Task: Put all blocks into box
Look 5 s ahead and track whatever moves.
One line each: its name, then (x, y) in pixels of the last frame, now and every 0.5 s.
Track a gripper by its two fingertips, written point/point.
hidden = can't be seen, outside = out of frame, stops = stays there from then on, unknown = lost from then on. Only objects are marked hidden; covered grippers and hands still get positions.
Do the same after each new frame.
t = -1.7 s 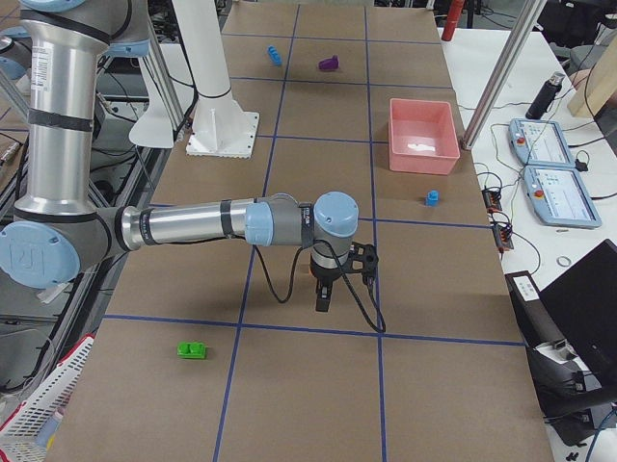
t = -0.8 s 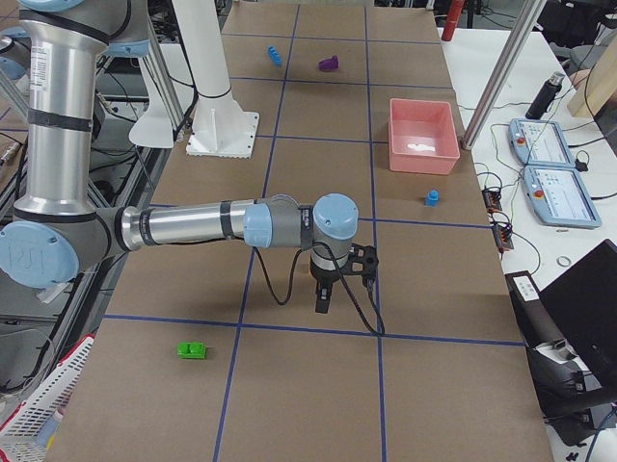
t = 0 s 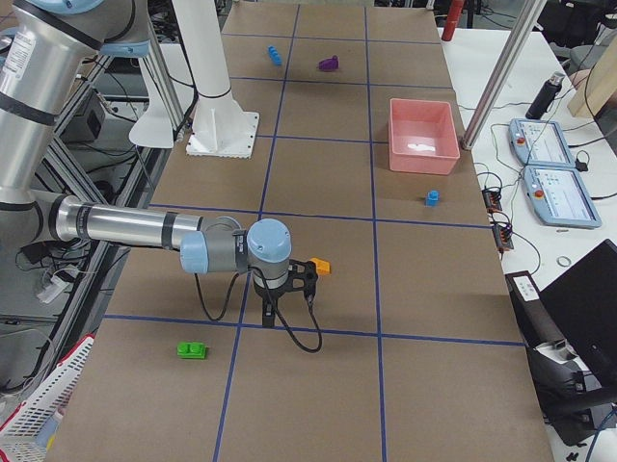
green block: (192, 350) (192, 350) (192, 350) (192, 350) (192, 350) (192, 350) (201, 342) (221, 324) (242, 305) (298, 249) (356, 190)
robot's left gripper: outside outside outside outside outside outside outside outside outside (337, 15)/(331, 22) (315, 33)/(303, 41)
robot's right gripper: (272, 290)/(270, 322) (239, 311)/(234, 343) (223, 325)/(217, 356) (209, 335)/(204, 365) (203, 334)/(199, 365) (198, 336)/(193, 364) (194, 337)/(190, 361) (199, 337)/(197, 349) (240, 300)/(238, 311) (320, 250)/(319, 261) (380, 181)/(379, 190)

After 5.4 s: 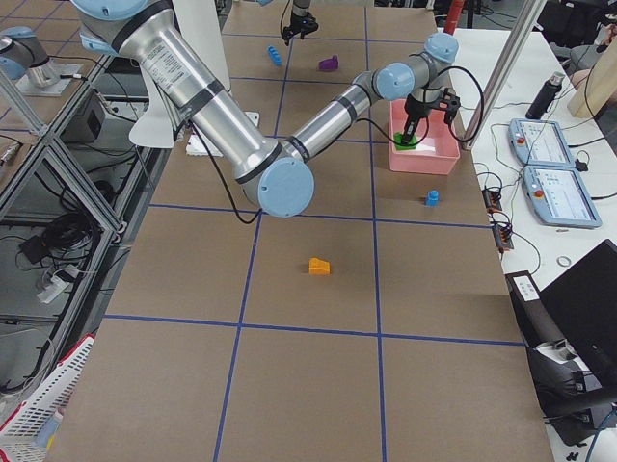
long blue block: (275, 56) (275, 56) (275, 56) (275, 56) (275, 56) (275, 56) (276, 55) (287, 53) (316, 52) (348, 64) (382, 69)
robot's left gripper: (301, 41)/(287, 47) (291, 42)/(276, 46) (284, 46)/(269, 49) (284, 50)/(269, 54) (285, 53)/(270, 57) (281, 55)/(269, 58) (277, 56)/(271, 57) (286, 55)/(281, 58) (316, 51)/(312, 54) (347, 65)/(345, 69) (385, 70)/(386, 73)
robot's right gripper: (406, 137)/(404, 145) (420, 125)/(416, 131) (417, 121)/(413, 129) (421, 104)/(412, 122) (424, 104)/(414, 123) (424, 109)/(414, 129) (424, 113)/(413, 133) (420, 135)/(410, 156) (390, 178)/(382, 201) (344, 229)/(337, 253) (321, 245)/(318, 268)

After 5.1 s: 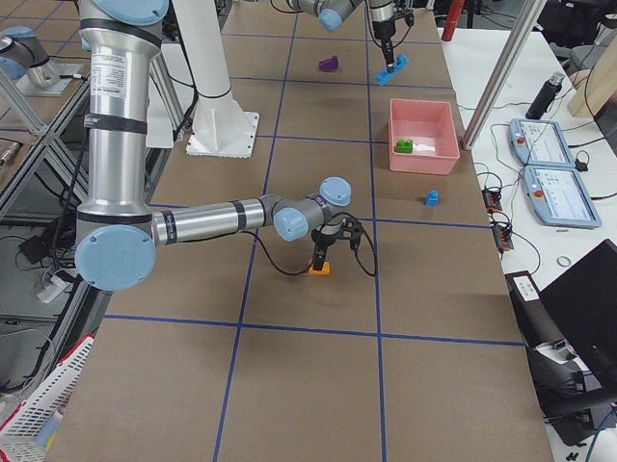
orange block: (319, 267) (319, 267) (320, 259) (320, 251) (370, 187) (388, 167) (399, 157) (406, 151) (406, 152) hidden hidden
long blue block: (391, 69) (408, 76) (415, 101) (420, 128) (424, 133) stops
robot's left gripper: (390, 70)/(391, 74) (403, 76)/(405, 79) (426, 86)/(428, 90) (427, 91)/(431, 97) (415, 71)/(418, 83) (393, 53)/(392, 65) (365, 40)/(364, 50) (344, 41)/(347, 51) (335, 48)/(337, 58) (327, 56)/(329, 67) (327, 62)/(327, 67)
robot's right gripper: (320, 246)/(317, 269) (318, 255)/(316, 277) (317, 261)/(315, 274) (317, 248)/(316, 257) (365, 189)/(364, 197) (410, 140)/(408, 147) (415, 138)/(414, 145) (414, 132)/(412, 147) (434, 128)/(430, 147) (441, 159)/(438, 179) (436, 181)/(433, 200)

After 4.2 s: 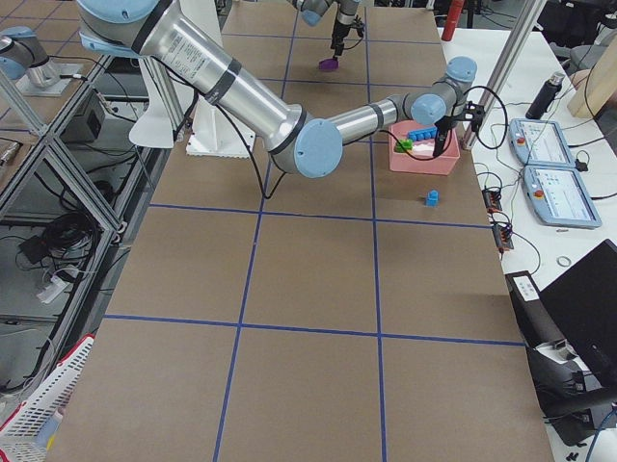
purple block: (329, 64) (332, 63) (336, 62) (339, 62) (354, 65) (369, 69) (384, 79) (397, 98) (410, 116) (415, 122) (415, 122)
small blue block: (432, 198) (432, 198) (432, 198) (432, 198) (432, 198) (432, 198) (435, 188) (440, 165) (446, 142) (430, 129) (428, 136)
robot's left gripper: (332, 51)/(334, 62) (327, 57)/(328, 68) (327, 63)/(328, 67) (336, 61)/(336, 65) (350, 59)/(350, 63) (364, 63)/(365, 67) (384, 75)/(386, 79) (407, 87)/(410, 92) (416, 93)/(420, 99) (415, 74)/(423, 83) (397, 47)/(403, 55)
robot's right gripper: (439, 137)/(435, 157) (441, 167)/(437, 187) (435, 184)/(431, 203) (429, 189)/(426, 207) (427, 189)/(426, 208) (430, 189)/(430, 207) (430, 197)/(430, 206) (448, 180)/(449, 187) (456, 144)/(455, 152) (430, 130)/(428, 136) (411, 111)/(406, 127)

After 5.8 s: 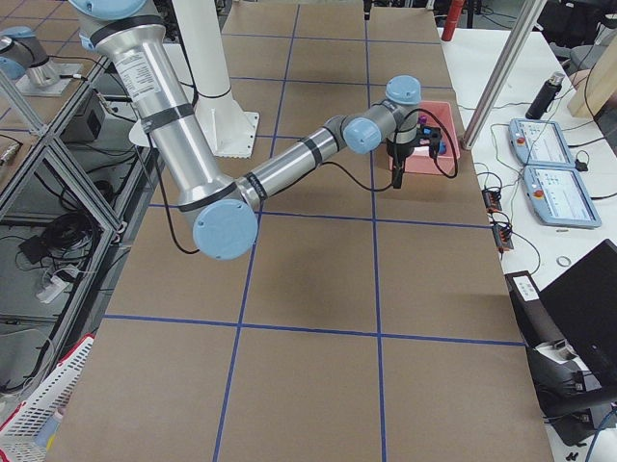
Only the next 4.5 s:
robot's left gripper: (368, 11)/(366, 21) outside/(354, 4) outside outside outside outside stops
robot's right gripper: (400, 165)/(397, 188) (373, 223)/(375, 250) (342, 259)/(346, 290) (330, 268)/(331, 301) (323, 276)/(322, 309) (322, 277)/(320, 310) (325, 277)/(324, 310) (328, 285)/(328, 318) stops

